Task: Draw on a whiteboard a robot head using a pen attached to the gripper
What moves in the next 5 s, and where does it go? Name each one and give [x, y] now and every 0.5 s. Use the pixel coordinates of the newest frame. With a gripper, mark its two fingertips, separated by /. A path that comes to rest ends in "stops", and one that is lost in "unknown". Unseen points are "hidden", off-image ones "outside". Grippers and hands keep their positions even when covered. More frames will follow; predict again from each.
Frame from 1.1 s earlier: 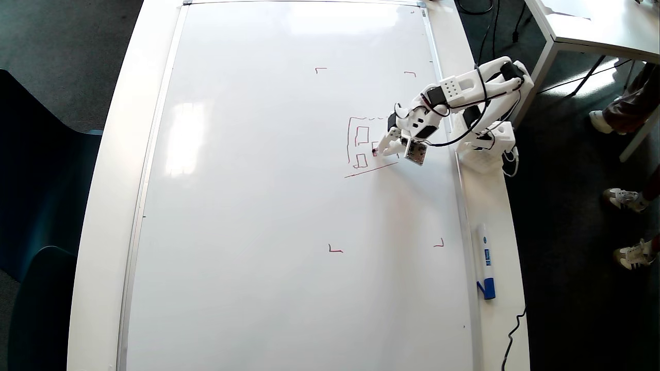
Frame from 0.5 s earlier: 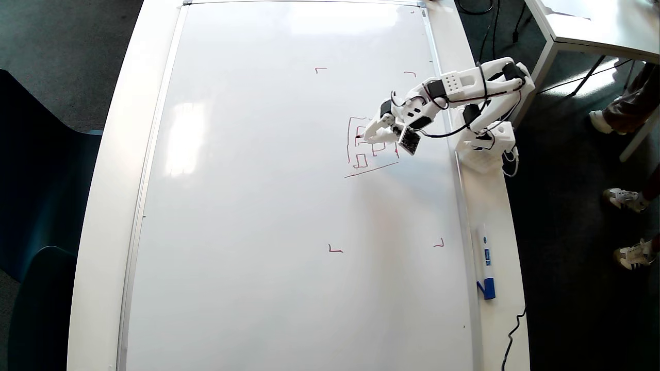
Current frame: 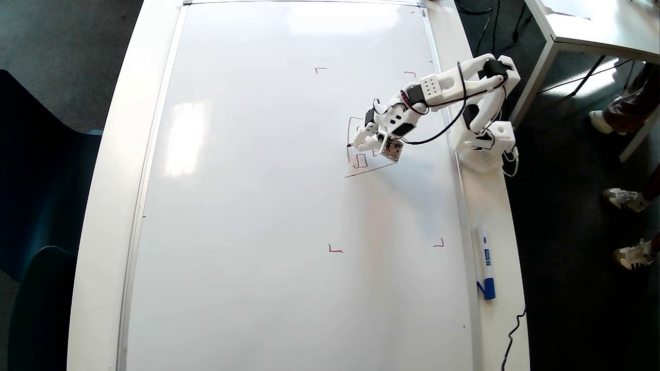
red marker pen: [362, 137] [362, 138] [356, 139] [353, 139] [347, 139] [341, 140] [340, 146] [334, 149] [329, 146] [332, 141] [336, 136]
gripper: [352, 149]/[352, 149] [351, 151]/[351, 151] [346, 153]/[346, 153] [346, 153]/[346, 153] [340, 154]/[340, 154] [330, 155]/[330, 155] [330, 161]/[330, 161] [321, 165]/[321, 165] [319, 165]/[319, 165] [323, 150]/[323, 150] [327, 148]/[327, 148]

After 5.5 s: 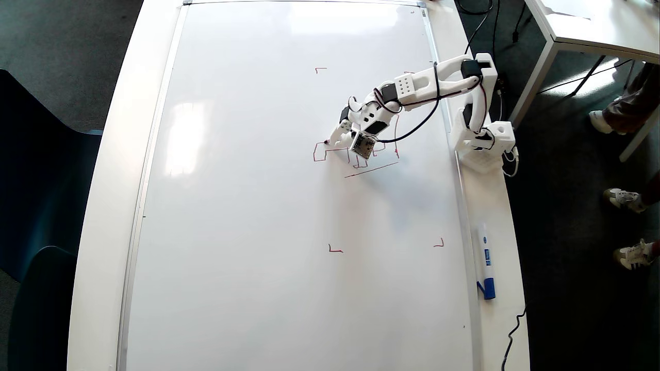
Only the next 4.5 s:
red marker pen: [340, 132] [343, 130] [345, 128] [349, 117] [358, 92] [393, 74] [436, 55] [467, 50] [498, 46] [517, 43]
gripper: [332, 148]/[332, 148] [333, 157]/[333, 157] [330, 157]/[330, 157] [333, 131]/[333, 131] [336, 99]/[336, 99] [376, 74]/[376, 74] [436, 42]/[436, 42] [509, 36]/[509, 36] [531, 41]/[531, 41] unknown

